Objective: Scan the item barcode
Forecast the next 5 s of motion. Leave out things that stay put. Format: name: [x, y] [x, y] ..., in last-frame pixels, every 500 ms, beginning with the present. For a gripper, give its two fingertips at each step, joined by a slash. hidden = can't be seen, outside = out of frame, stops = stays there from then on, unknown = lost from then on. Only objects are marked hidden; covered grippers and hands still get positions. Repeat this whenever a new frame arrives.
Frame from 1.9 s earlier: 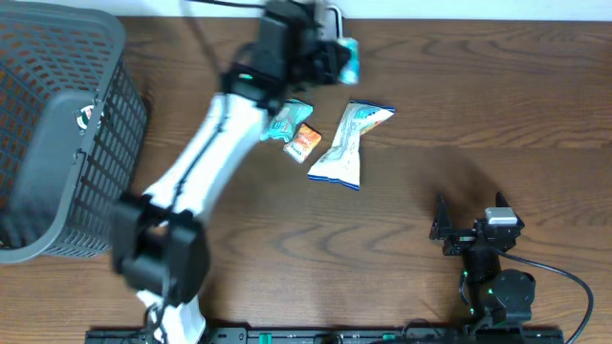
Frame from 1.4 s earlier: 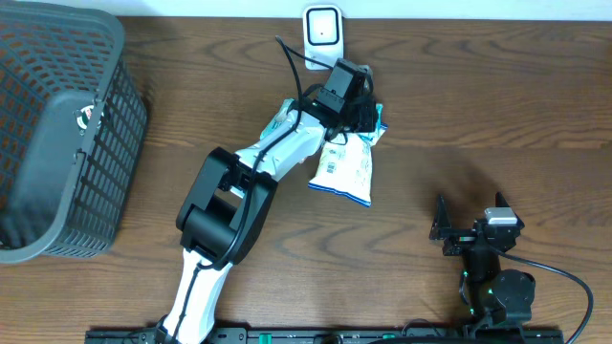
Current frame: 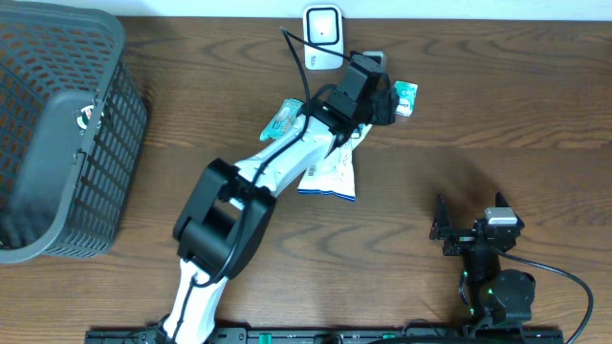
robot's left gripper: [371, 93]/[397, 96] [238, 108]/[281, 106] [180, 135]/[225, 126] [70, 85]/[123, 60] outside [44, 124]/[80, 107] [54, 119]/[88, 104] [67, 124]/[103, 110] [74, 122]/[108, 109] [86, 122]/[104, 114] [86, 124]/[106, 114]

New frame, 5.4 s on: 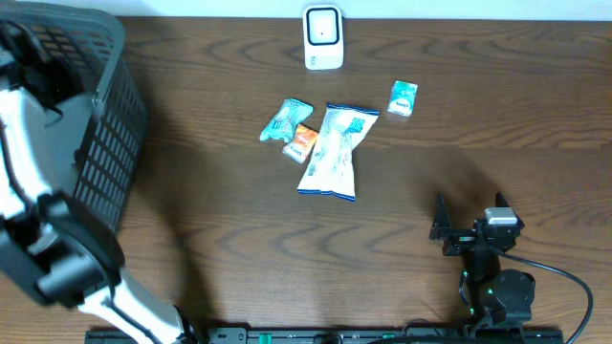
robot's left gripper: [46, 88]/[70, 76] [85, 25]/[110, 13] [227, 86]/[253, 83] [227, 120]/[259, 117] [193, 87]/[243, 80] [115, 147]/[181, 132] [110, 166]/[177, 151] stops
robot's right gripper: [441, 195]/[493, 194] [441, 195]/[493, 194] [441, 195]/[493, 194] [441, 195]/[494, 194] [441, 195]/[493, 194] [441, 195]/[493, 194] [441, 195]/[493, 194] [441, 195]/[493, 194] [441, 195]/[494, 194] [403, 218]/[443, 188] [476, 230]/[529, 192]

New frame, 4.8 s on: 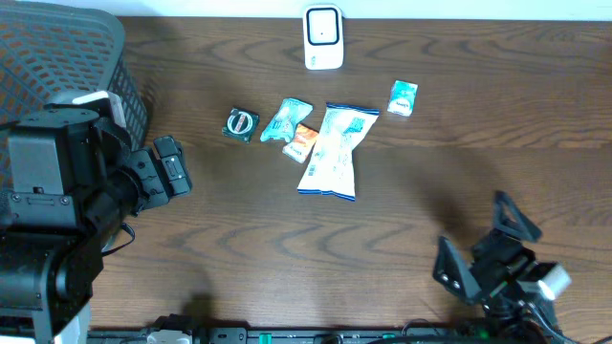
large white snack bag with blue edges: [336, 151] [336, 151] [336, 151] [336, 151] [336, 151] [347, 150] [367, 147] [378, 149] [378, 148] [374, 133] [371, 108]
robot's right gripper: [448, 236]/[497, 194] [468, 161]/[537, 122] [369, 87]/[393, 59] [328, 124]/[358, 121] [346, 127]/[386, 130] [337, 154]/[364, 160] [372, 142]/[372, 142] [370, 138]/[403, 141] [388, 106]/[422, 106] [351, 140]/[381, 133] [354, 137]/[355, 137]

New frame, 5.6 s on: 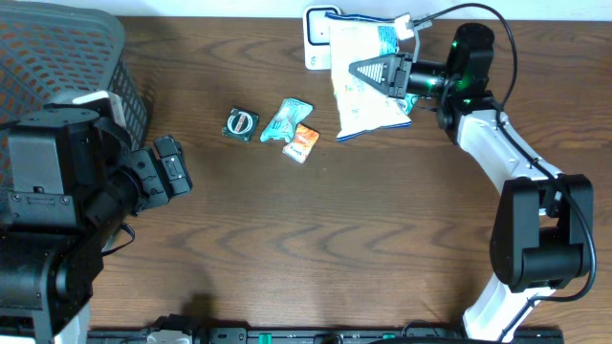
large white snack bag with blue edges: [368, 76] [352, 74] [337, 72] [333, 68] [333, 76] [333, 79] [333, 82] [335, 87] [365, 124] [374, 153] [358, 171]
robot's right gripper: [350, 68]/[350, 68] [326, 54]/[327, 53] [321, 66]/[322, 65] [318, 62]/[318, 61] [318, 72]/[319, 71] [318, 71]/[319, 71] [319, 72]/[320, 72] [322, 77]/[322, 77] [368, 122]/[370, 121] [345, 171]/[368, 151] [338, 162]/[377, 140]

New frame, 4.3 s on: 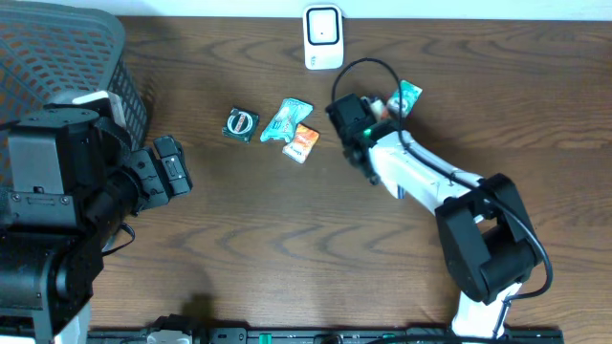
small teal tissue pack: [404, 98] [404, 98] [404, 98] [404, 98] hidden [404, 98] [404, 98] [404, 98] [404, 98] [411, 109] [418, 116]
large white snack bag with blue edges: [381, 145] [365, 164] [349, 171] [338, 116] [328, 23] [332, 20] [452, 60] [543, 99] [557, 98] stops
robot's right gripper: [387, 143]/[388, 142] [325, 155]/[361, 126] [344, 201]/[369, 189] [351, 125]/[351, 125] [332, 31]/[332, 31] [335, 26]/[336, 26] [496, 63]/[497, 63] [510, 89]/[554, 103] [408, 80]/[431, 89] [405, 116]/[415, 118] [406, 97]/[427, 97]

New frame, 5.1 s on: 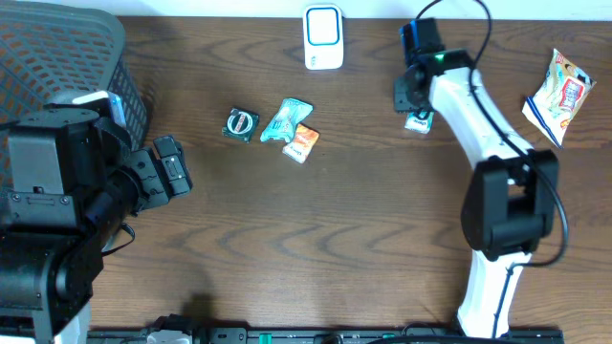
small teal tissue pack: [419, 117] [419, 117] [400, 131] [381, 146] [361, 161] stops
robot's right gripper: [406, 102]/[427, 102] [421, 122]/[421, 122] [357, 133]/[357, 133] [372, 165]/[380, 170] [371, 137]/[404, 144] [353, 140]/[388, 144] [340, 147]/[375, 147] [336, 147]/[371, 145] stops

